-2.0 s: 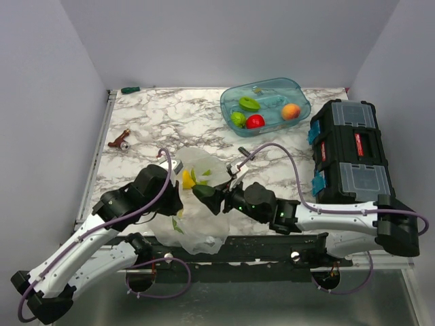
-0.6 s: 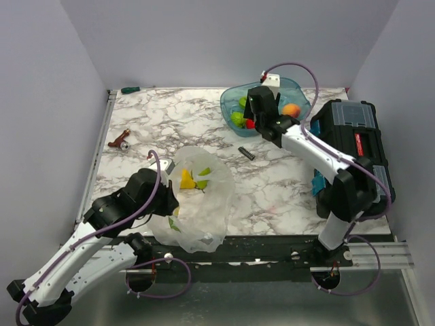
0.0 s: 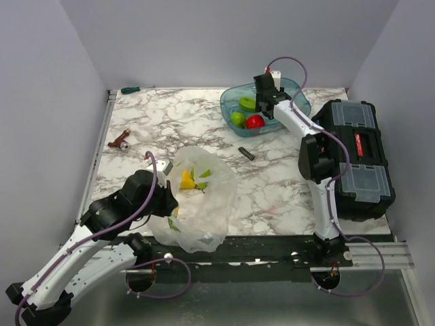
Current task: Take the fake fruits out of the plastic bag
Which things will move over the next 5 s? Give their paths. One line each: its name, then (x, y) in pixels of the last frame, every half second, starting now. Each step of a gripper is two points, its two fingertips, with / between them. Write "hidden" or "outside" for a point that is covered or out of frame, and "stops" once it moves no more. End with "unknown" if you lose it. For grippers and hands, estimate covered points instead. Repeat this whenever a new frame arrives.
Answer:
green pear: (200, 184) (200, 184) (200, 184) (200, 185) (200, 185) (200, 185) (197, 173) (198, 166) (194, 162) (192, 162) (190, 171)
robot's right gripper: (263, 109)/(276, 110) (261, 117)/(274, 117) (262, 114)/(281, 116) (244, 160)/(262, 158) (235, 181)/(249, 174) (203, 203)/(211, 192) (193, 189)/(205, 181) (186, 179)/(203, 171) (179, 169)/(200, 162) (187, 168)/(197, 165) (193, 163)/(197, 161)

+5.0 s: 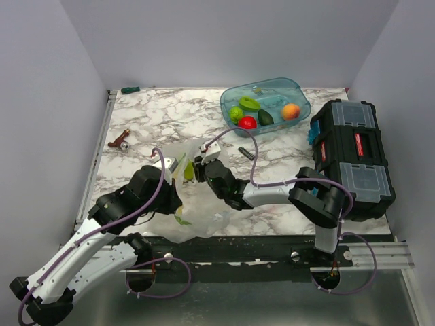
translucent plastic bag: (192, 192) (197, 187) (227, 181) (222, 188) (218, 190) (219, 188) (217, 188) (217, 188) (220, 188) (219, 191) (219, 193)
yellow pear: (185, 173) hidden (220, 172) (218, 171) (214, 172) (212, 171) (211, 168) (211, 168) (202, 184) (206, 185) (210, 173)
green pear: (190, 171) hidden (228, 162) hidden hidden (226, 162) hidden hidden (212, 173) (213, 174) hidden
robot's left gripper: (182, 202)/(182, 202) (200, 185)/(200, 185) (217, 171)/(217, 171) (189, 202)/(189, 202) (190, 202)/(190, 202) (193, 205)/(193, 205) (193, 205)/(193, 205) (189, 209)/(189, 209) (188, 207)/(188, 207) (185, 202)/(185, 202) (185, 202)/(185, 202)
robot's right gripper: (192, 163)/(197, 161) (194, 174)/(204, 170) (210, 179)/(220, 176) (208, 182)/(223, 177) (205, 181)/(226, 172) (203, 173)/(221, 165) (203, 174)/(218, 167) (201, 174)/(215, 167) (193, 190)/(204, 182) (202, 188)/(209, 181) (202, 179)/(207, 172)

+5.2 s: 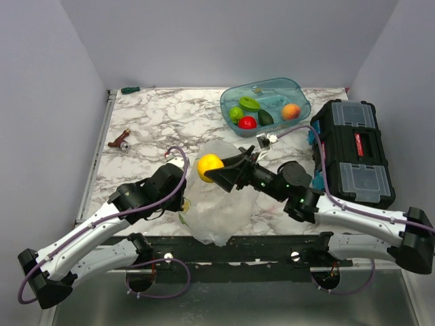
yellow pear: (211, 168) (253, 116) (261, 111) hidden hidden hidden hidden (269, 111) stops
robot's right gripper: (206, 170)/(213, 162) (245, 115)/(261, 117) (253, 106)/(268, 110) (256, 104)/(271, 107) (261, 105)/(275, 107) (258, 107)/(276, 109) (261, 110)/(281, 115) (241, 166)/(261, 165) (245, 166)/(263, 159) (207, 213)/(219, 199) (206, 201)/(218, 192)

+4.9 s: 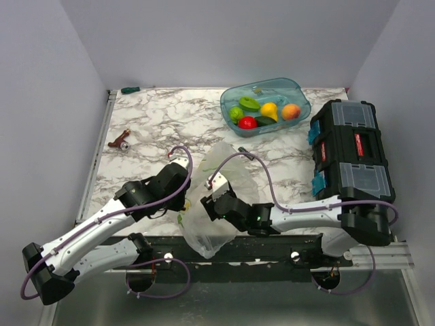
translucent plastic bag: (216, 199) (215, 199) (215, 196) (216, 188) (214, 179) (212, 179) (211, 178) (213, 181) (218, 183) (216, 178) (213, 176)
green pear: hidden (214, 175) (215, 171) (219, 166) (209, 155) (206, 154) (200, 150) (210, 162) (216, 167) (213, 171) hidden
robot's right gripper: (205, 203)/(217, 193) (200, 189)/(213, 179) (203, 181)/(222, 168) (208, 172)/(228, 162) (204, 161)/(220, 155) (205, 160)/(210, 158) (205, 159)/(208, 157) (208, 169)/(211, 168) (217, 178)/(230, 172) (200, 169)/(219, 159) (192, 172)/(210, 161)

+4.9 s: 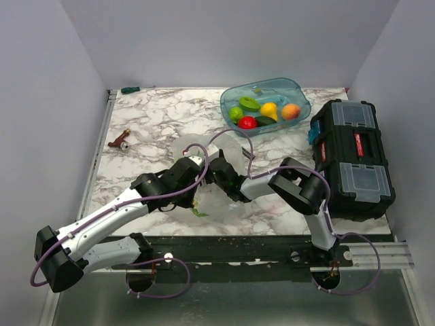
translucent plastic bag: (213, 177) (214, 174) (219, 176) (221, 174) (224, 172) (211, 163) (210, 163) (208, 167) (204, 168) (206, 166) (188, 168)
green pear: hidden (211, 170) (215, 167) (214, 164) (213, 162) hidden hidden hidden hidden (196, 186) (205, 177)
robot's left gripper: (193, 201)/(193, 201) (191, 198)/(191, 198) (188, 194)/(188, 194) (189, 183)/(189, 183) (193, 182)/(193, 182) (198, 183)/(198, 183) (198, 184)/(198, 184) (195, 182)/(195, 182) (187, 180)/(187, 180) (172, 174)/(172, 174) (150, 171)/(150, 171)
robot's right gripper: (192, 174)/(210, 163) (195, 165)/(214, 156) (197, 183)/(213, 175) (199, 175)/(217, 166) (195, 165)/(214, 158) (184, 157)/(203, 153) (190, 156)/(203, 154) (195, 161)/(208, 157) (195, 173)/(207, 166) (193, 191)/(201, 182) (203, 181)/(212, 173)

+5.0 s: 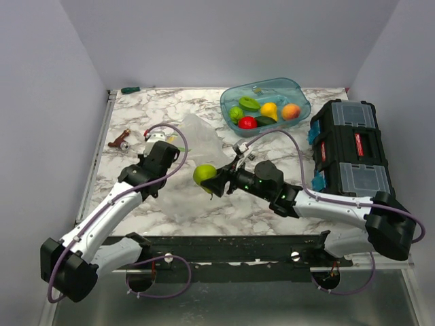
translucent plastic bag: (188, 168) (179, 165) (177, 166) (175, 166) stops
green pear: (205, 177) (227, 166) (250, 143) hidden hidden hidden (271, 103) stops
robot's left gripper: (150, 172)/(150, 172) (141, 165)/(141, 165) (135, 164)/(152, 162) (133, 163)/(154, 162) (138, 162)/(159, 162) (140, 162)/(161, 164) (141, 162)/(162, 164) (142, 162)/(164, 165) (143, 162)/(165, 165) (139, 161)/(161, 163) (110, 167)/(134, 172)
robot's right gripper: (202, 182)/(212, 173) (222, 170)/(235, 165) (246, 147)/(261, 147) (251, 117)/(266, 118) (276, 95)/(290, 97) (267, 96)/(280, 99) (263, 101)/(281, 105) (269, 102)/(290, 106) (273, 131)/(297, 135) (306, 139)/(329, 142) (347, 144)/(370, 148)

